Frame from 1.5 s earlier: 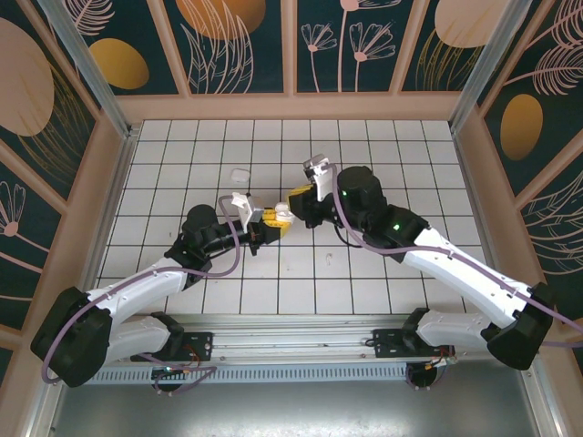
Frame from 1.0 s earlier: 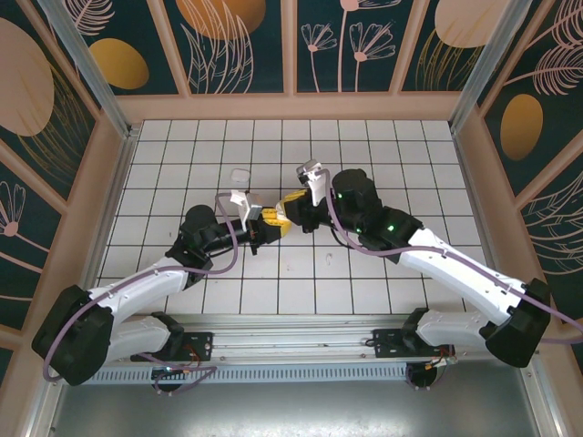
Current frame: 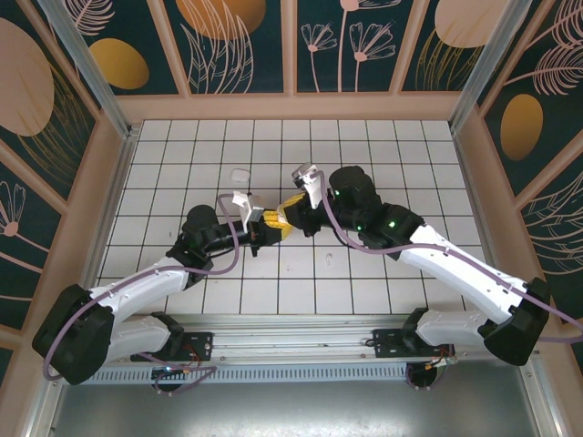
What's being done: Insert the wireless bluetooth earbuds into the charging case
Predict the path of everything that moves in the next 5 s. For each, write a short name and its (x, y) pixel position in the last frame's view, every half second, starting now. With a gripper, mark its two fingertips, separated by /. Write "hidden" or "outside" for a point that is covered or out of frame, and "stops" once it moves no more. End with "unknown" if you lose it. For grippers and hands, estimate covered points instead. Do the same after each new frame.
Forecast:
white earbud charging case: (285, 215) (284, 213) (282, 212) (280, 214) (277, 220) (277, 223) stops
robot's left gripper: (289, 220)/(290, 224) (288, 219)/(290, 223) (286, 217)/(288, 221) (284, 219)/(286, 223) (278, 227)/(280, 231) stops
robot's right gripper: (283, 209)/(286, 206) (281, 215)/(284, 211) (276, 216)/(287, 207) (276, 209)/(289, 201) (304, 202)/(318, 199) (344, 227)/(351, 230) (336, 248)/(344, 251) (326, 250)/(336, 251) (325, 258)/(334, 258) (325, 255)/(332, 254) (326, 254)/(331, 254)

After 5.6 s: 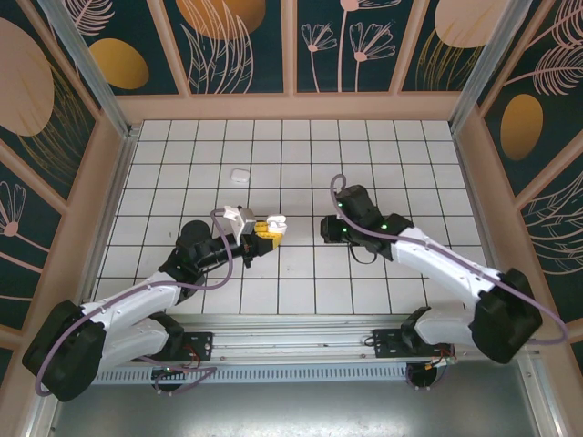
white earbud charging case: (277, 224) (279, 220) (279, 217) (278, 213) (277, 210) (276, 209) (274, 208) (271, 206) (273, 207) (277, 209) (276, 211)
white wireless earbud: hidden (309, 218) (291, 213) (282, 210) (280, 208) (280, 207) (279, 206) (275, 206) (276, 208) (281, 210) (280, 212)
robot's left gripper: (278, 230)/(280, 233) (280, 225)/(282, 228) (282, 223)/(283, 227) (283, 218)/(284, 222) (281, 216)/(282, 220) (279, 215)/(281, 219) (278, 213)/(280, 217) (276, 211)/(278, 216) (276, 212)/(277, 216) (280, 215)/(281, 219) (279, 218)/(281, 221)
robot's right gripper: (324, 228)/(327, 228) (315, 212)/(317, 212) (292, 207)/(294, 206) (284, 202)/(285, 201) (284, 202)/(285, 200) (284, 200)/(285, 199) (281, 200)/(282, 199) (280, 203)/(281, 202) (281, 209)/(289, 202) (294, 198)/(304, 195) (286, 201)/(294, 200)

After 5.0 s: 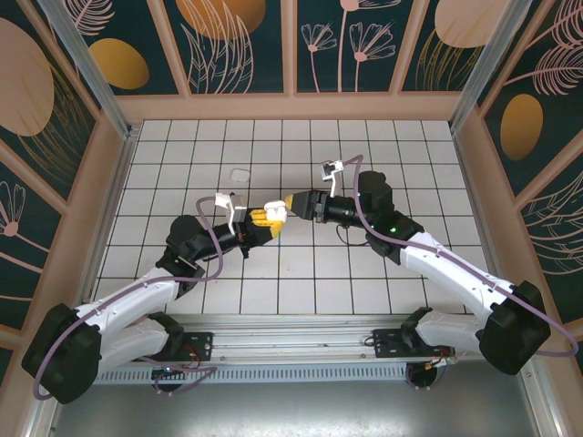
white earbud charging case: (276, 211) (277, 214) (278, 217) (279, 219) (279, 219) (281, 219) (283, 220) (287, 218) (278, 229) hidden hidden
robot's left gripper: (279, 218)/(281, 221) (283, 221)/(284, 225) (282, 222)/(284, 226) (282, 221)/(283, 225) (281, 222)/(283, 226) (283, 221)/(284, 225) (286, 225)/(287, 228) (287, 222)/(290, 223) (278, 235)/(282, 235) (270, 235)/(273, 235) (257, 227)/(273, 228)
robot's right gripper: (286, 201)/(294, 200) (284, 201)/(290, 201) (282, 205)/(286, 204) (277, 224)/(280, 220) (281, 221)/(285, 217) (285, 204)/(290, 202) (284, 210)/(288, 208) (335, 202)/(350, 205) (337, 224)/(351, 231) (335, 227)/(349, 233) (347, 215)/(364, 223)

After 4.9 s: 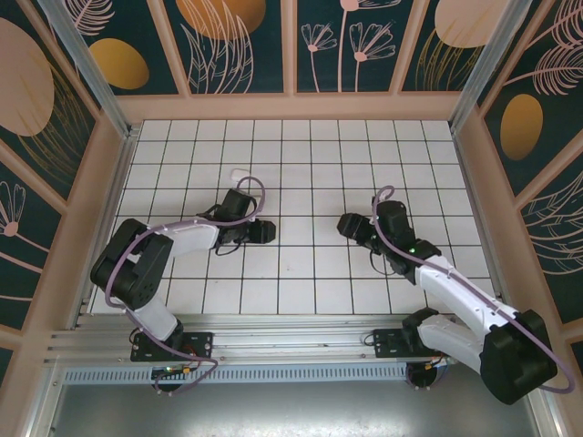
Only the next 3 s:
robot's left gripper: (259, 232)/(273, 233) (235, 179)/(266, 184) (169, 183)/(203, 182) (160, 191)/(195, 186) (160, 192)/(195, 189) (157, 200)/(190, 196) (156, 199)/(189, 194)
robot's right gripper: (342, 222)/(357, 229) (395, 192)/(424, 206) (415, 202)/(443, 217) (408, 198)/(438, 208) (397, 197)/(427, 203) stops

